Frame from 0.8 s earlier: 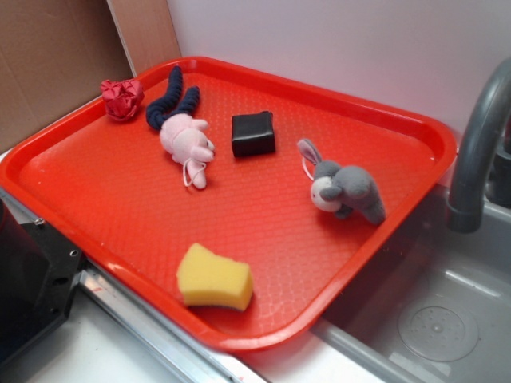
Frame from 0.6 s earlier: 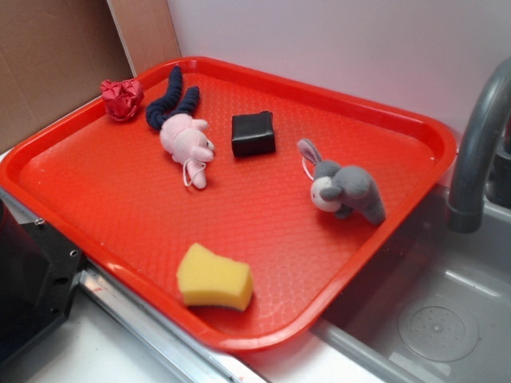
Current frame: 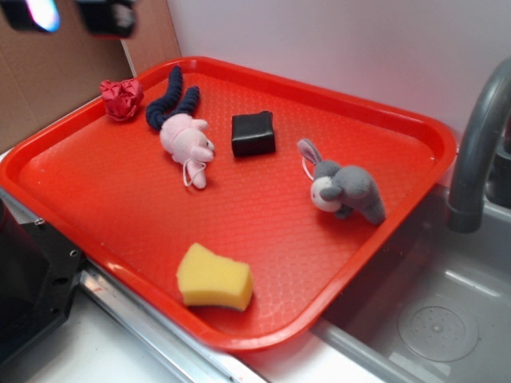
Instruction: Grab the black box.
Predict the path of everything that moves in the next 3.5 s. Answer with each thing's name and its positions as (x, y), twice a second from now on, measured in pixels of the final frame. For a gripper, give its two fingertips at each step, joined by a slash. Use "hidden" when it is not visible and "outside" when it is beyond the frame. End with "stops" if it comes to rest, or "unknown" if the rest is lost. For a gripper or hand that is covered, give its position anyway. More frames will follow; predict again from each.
black box: (253, 134) (253, 134) (253, 134) (253, 134) (253, 134) (244, 128) (204, 100) (164, 73)
pink plush bunny: (187, 145) (187, 145) (187, 145) (187, 145) (188, 142) (185, 142) (171, 147) (158, 151)
robot's right gripper: (47, 26)/(107, 33) (103, 64)/(170, 52) (124, 75)/(189, 67) (197, 113)/(257, 109) (229, 124)/(288, 121) (237, 129)/(295, 129) (246, 152)/(299, 147) (195, 110)/(245, 106)

